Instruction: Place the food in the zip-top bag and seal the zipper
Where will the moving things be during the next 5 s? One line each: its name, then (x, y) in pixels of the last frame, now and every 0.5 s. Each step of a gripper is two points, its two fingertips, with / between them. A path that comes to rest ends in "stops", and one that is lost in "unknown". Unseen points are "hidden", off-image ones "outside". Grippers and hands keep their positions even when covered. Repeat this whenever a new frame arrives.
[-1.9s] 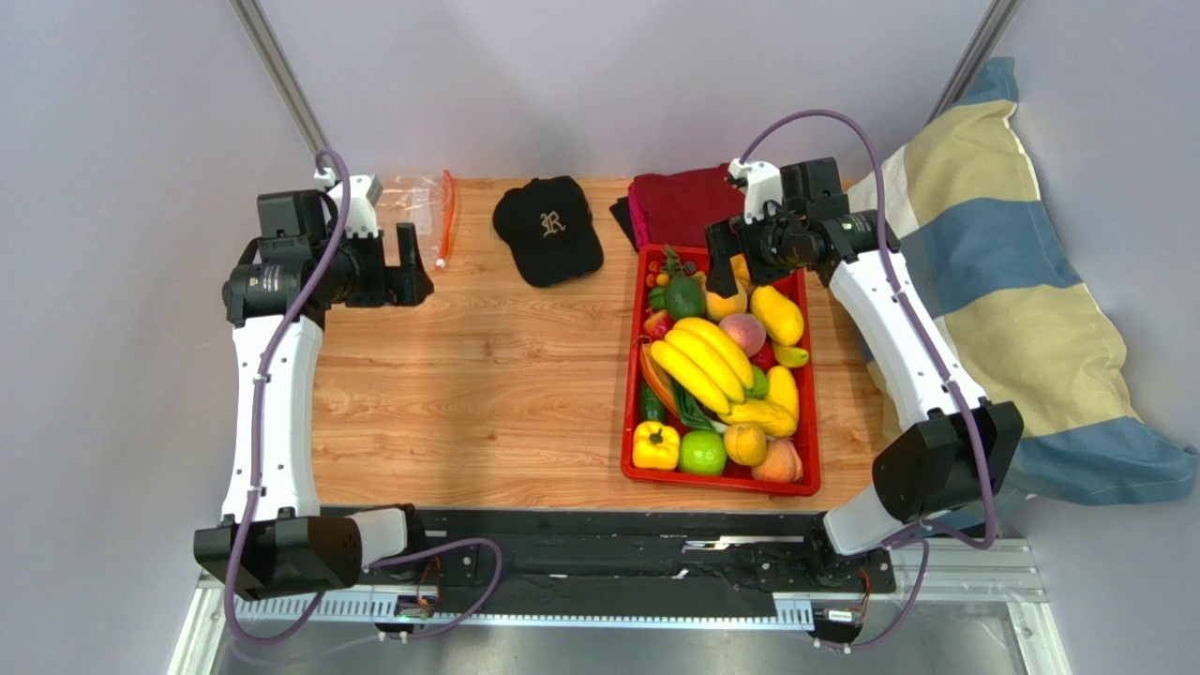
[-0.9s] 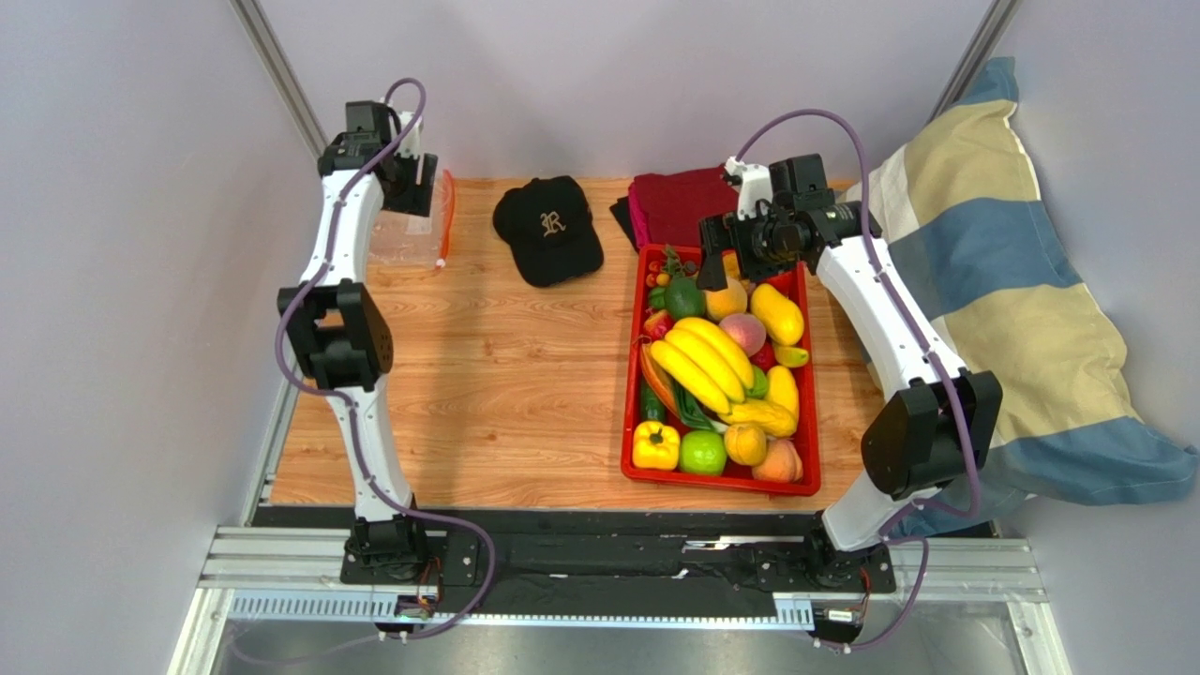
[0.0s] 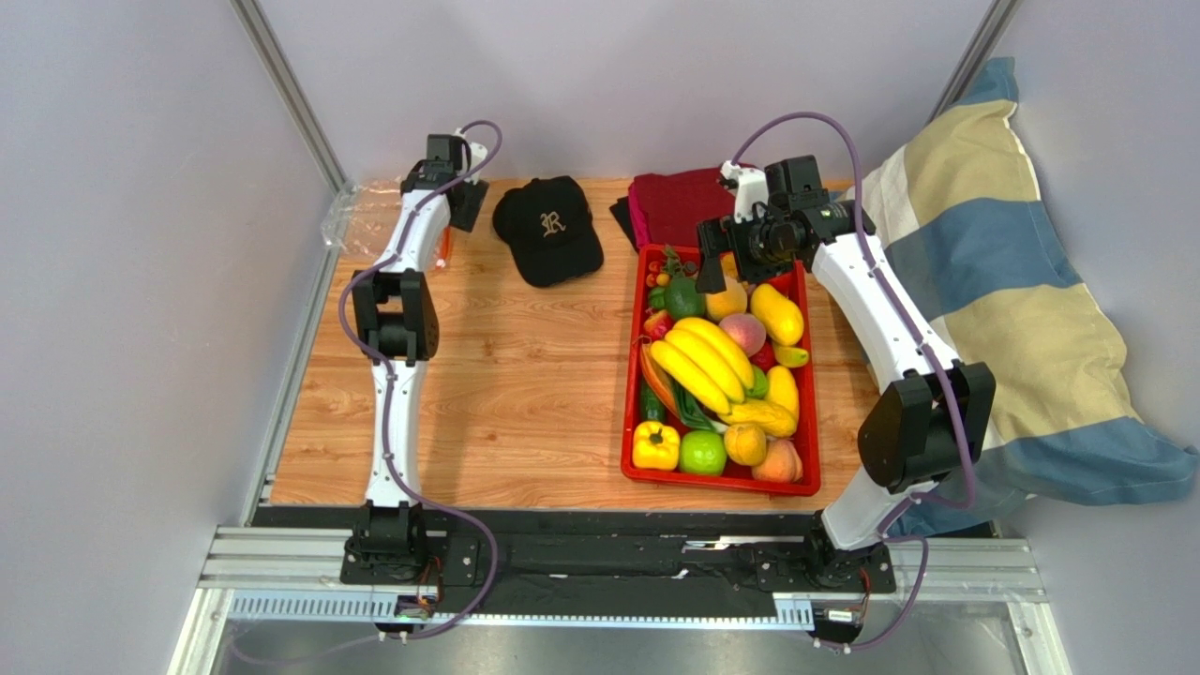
clear zip-top bag with orange zipper: (390, 219) (390, 219) (418, 205) (460, 277) (477, 308) (483, 321) (489, 334) (496, 344) (497, 339) (503, 345) (512, 350)
robot's left gripper: (433, 213)/(462, 224) (444, 218)/(444, 218) (425, 180)/(425, 180) (453, 280)/(453, 280) (472, 307)/(472, 307) (483, 317)/(483, 317) (437, 323)/(465, 323) (468, 315)/(497, 320) (483, 328)/(513, 333) (449, 335)/(449, 335) (479, 346)/(479, 346)
robot's right gripper: (699, 289)/(745, 275) (707, 287)/(753, 273) (680, 215)/(721, 209) (542, 224)/(574, 230) (487, 294)/(507, 299) (489, 302)/(498, 305) (525, 315)/(525, 315) (520, 318)/(520, 318) (509, 309)/(509, 309) (551, 317)/(551, 317) (561, 330)/(584, 316)

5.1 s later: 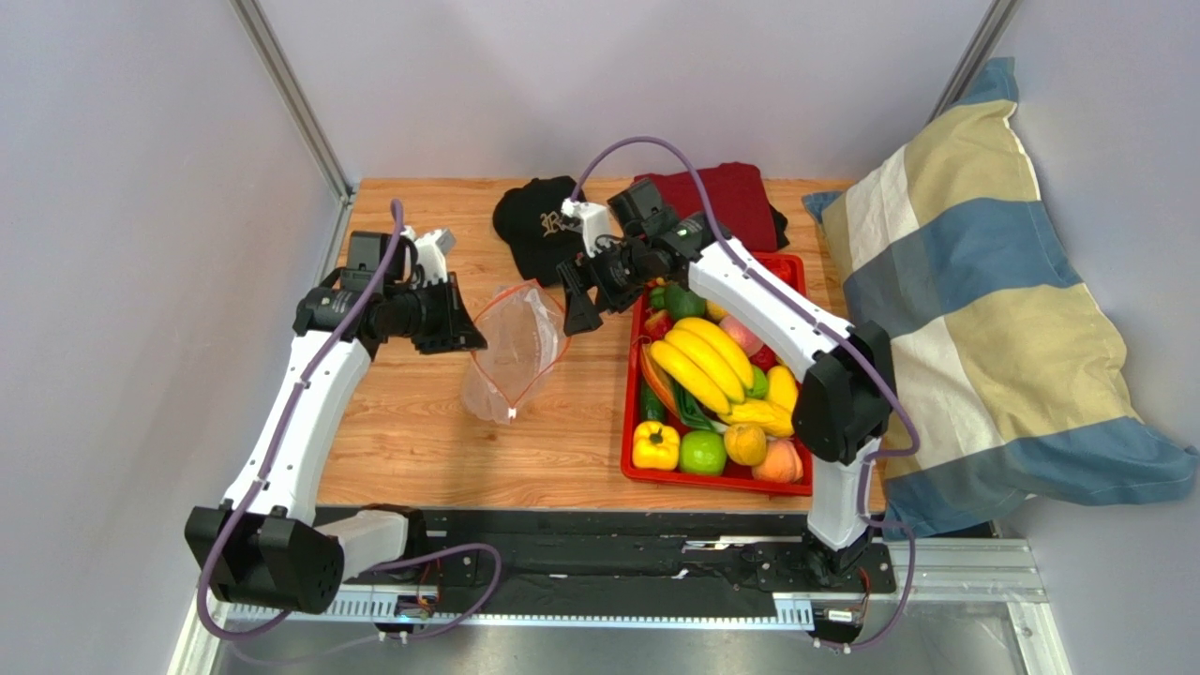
clear zip-top bag with orange zipper: (514, 351) (511, 349) (506, 349) (504, 349) (503, 349) (502, 349) (501, 349) (500, 351) (497, 356) (492, 365) (488, 374)
bunch of yellow bananas: (703, 362) (703, 362) (703, 362) (703, 362) (702, 362) (694, 364) (680, 365) (641, 356) (581, 353) (559, 367) (542, 359)
robot's left gripper: (485, 343)/(485, 343) (490, 339)/(490, 339) (492, 341)/(492, 341) (494, 340)/(494, 340) (494, 339)/(494, 339) (494, 340)/(494, 340) (494, 339)/(494, 339) (494, 340)/(494, 340) (501, 346)/(501, 346) (505, 351)/(505, 351) (517, 357)/(517, 357)
robot's right gripper: (568, 330)/(595, 309) (659, 337)/(693, 300) (721, 387)/(755, 358) (728, 372)/(756, 359) (727, 378)/(748, 368) (721, 380)/(733, 376) (719, 378)/(724, 376) (695, 359)/(698, 356) (616, 349)/(617, 340) (595, 360)/(601, 353) (562, 357)/(572, 352)

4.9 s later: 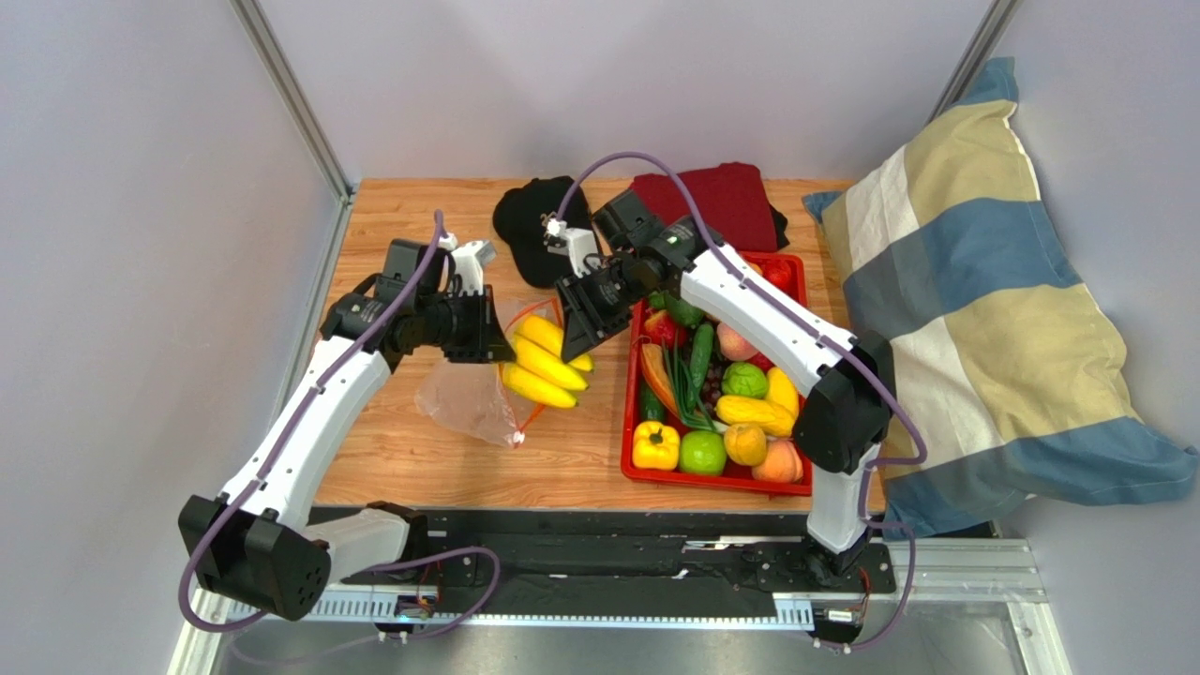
clear zip-top bag with orange zipper: (486, 377) (502, 351) (508, 342) (545, 354) (548, 356) (545, 352) (542, 360) stops
bunch of yellow bananas: (544, 362) (527, 344) (521, 364) (543, 378) (541, 381) stops
dark green avocado: (686, 304) (686, 304) hidden (686, 304) (686, 304) (686, 304) (684, 302) (658, 295) (565, 311) (537, 351) (552, 382)
robot's left gripper: (516, 357)/(516, 357) (541, 352)/(541, 352) (548, 334)/(548, 334) (533, 329)/(533, 329) (524, 342)/(524, 342) (529, 328)/(529, 328) (527, 353)/(527, 353) stops
robot's right gripper: (567, 356)/(577, 350) (539, 335)/(551, 336) (533, 354)/(544, 353) (555, 338)/(586, 314) (617, 306)/(653, 286) (656, 315)/(700, 290) (663, 316)/(701, 296) (642, 288)/(667, 274) (518, 311)/(533, 290) (513, 335)/(543, 302) (647, 307)/(688, 286)

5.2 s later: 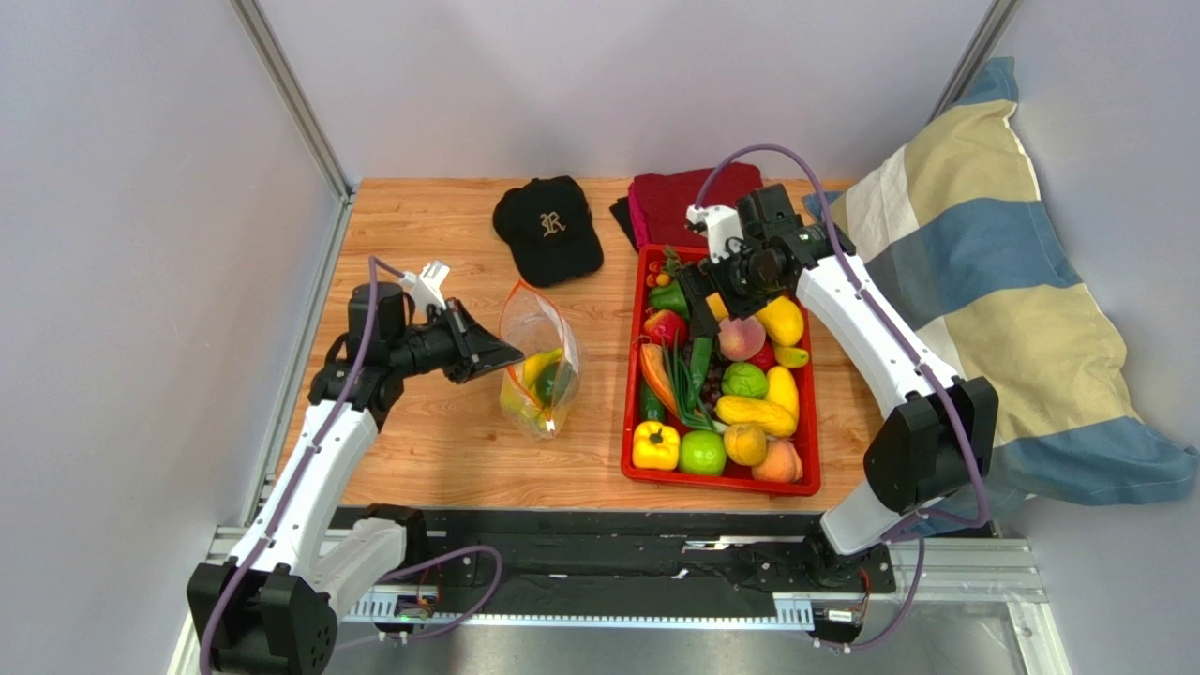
pink peach: (741, 336) (741, 336) (741, 337) (715, 307) (625, 283) (535, 346) (533, 363) (536, 351) stops
robot's right gripper: (695, 332)/(737, 307) (724, 353)/(761, 322) (727, 356)/(764, 326) (725, 345)/(754, 322) (608, 297)/(627, 263) (544, 367)/(562, 319) (644, 302)/(678, 269) (709, 309)/(751, 286) (709, 315)/(751, 292) (741, 324)/(785, 302) (759, 328)/(797, 305)

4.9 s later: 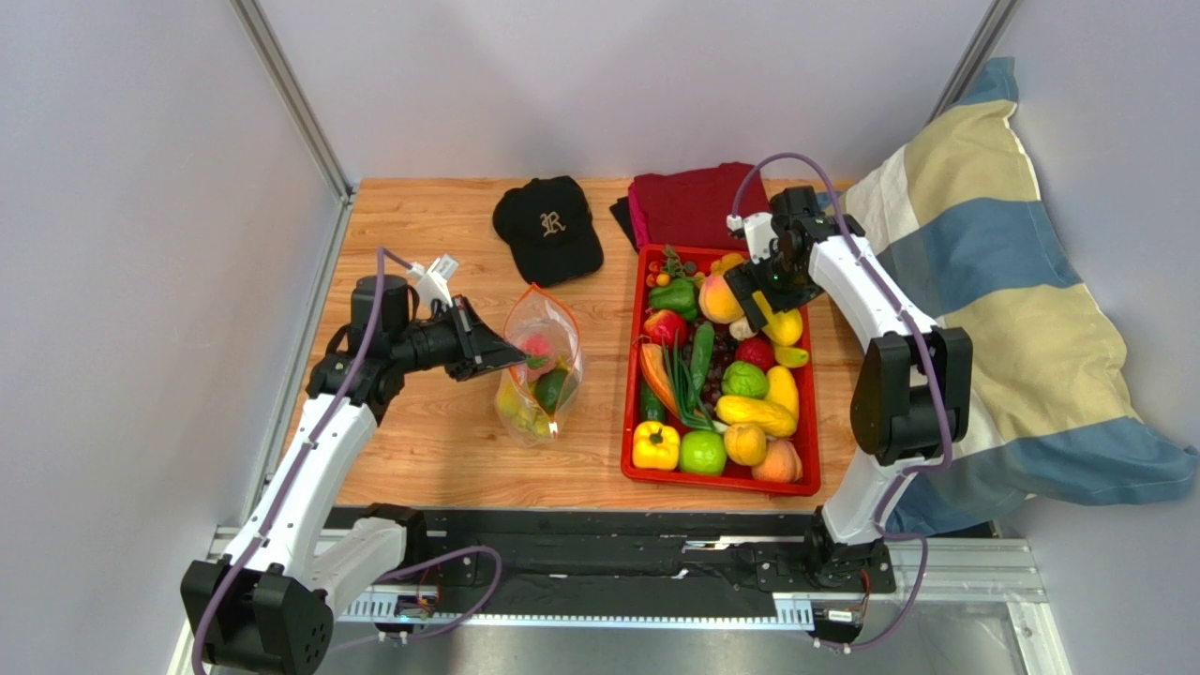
yellow mango: (776, 315) (778, 313) (768, 295) (653, 281) (548, 328) (544, 356) (557, 391) stops
robot's right gripper: (755, 328)/(795, 305) (772, 336)/(806, 313) (775, 326)/(802, 310) (669, 303)/(690, 279) (556, 371)/(571, 349) (539, 376)/(568, 348) (607, 310)/(640, 289) (691, 376)/(723, 356) (671, 306)/(699, 288) (656, 273)/(686, 253) (660, 279)/(682, 264)

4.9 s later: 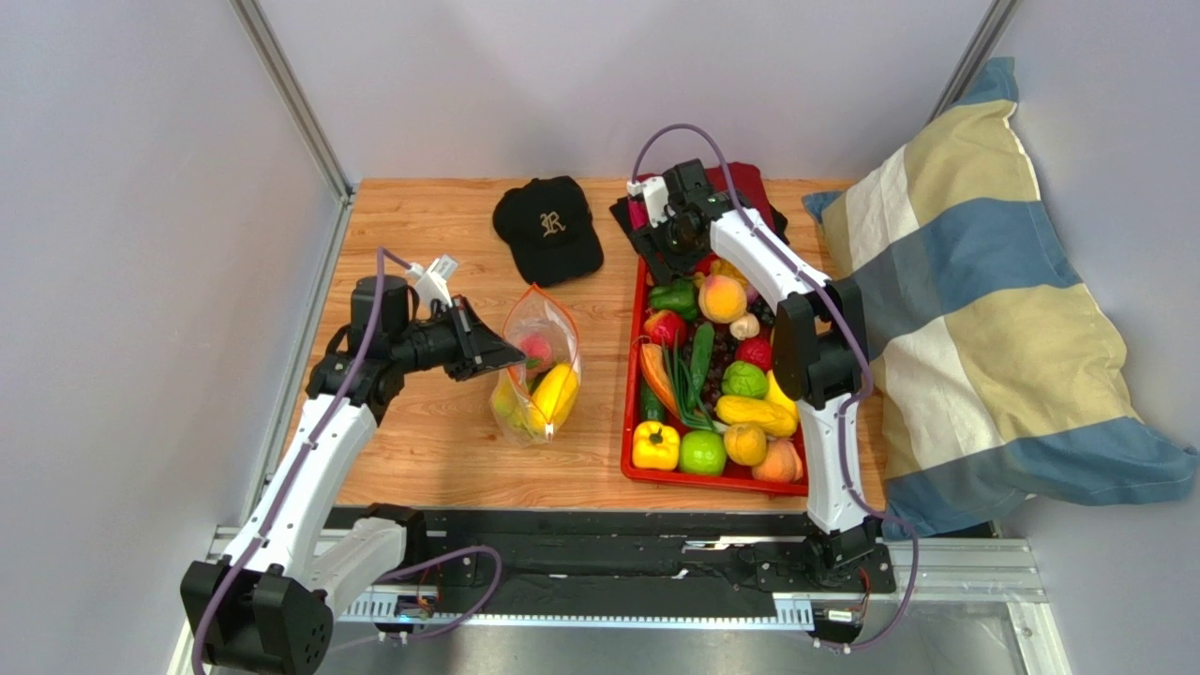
sprig of cherry tomatoes with leaves: (666, 268) (666, 267) (666, 270) (666, 269) (668, 266) (639, 248) (552, 331) (537, 368) (532, 377) stops
robot's right gripper: (658, 280)/(684, 263) (671, 266)/(674, 264) (668, 257)/(681, 247) (664, 273)/(680, 261) (675, 257)/(675, 257) (647, 228)/(647, 228) (550, 308)/(550, 308) (543, 343)/(569, 309) (668, 310)/(703, 285) (752, 335)/(792, 316) (740, 334)/(777, 316)

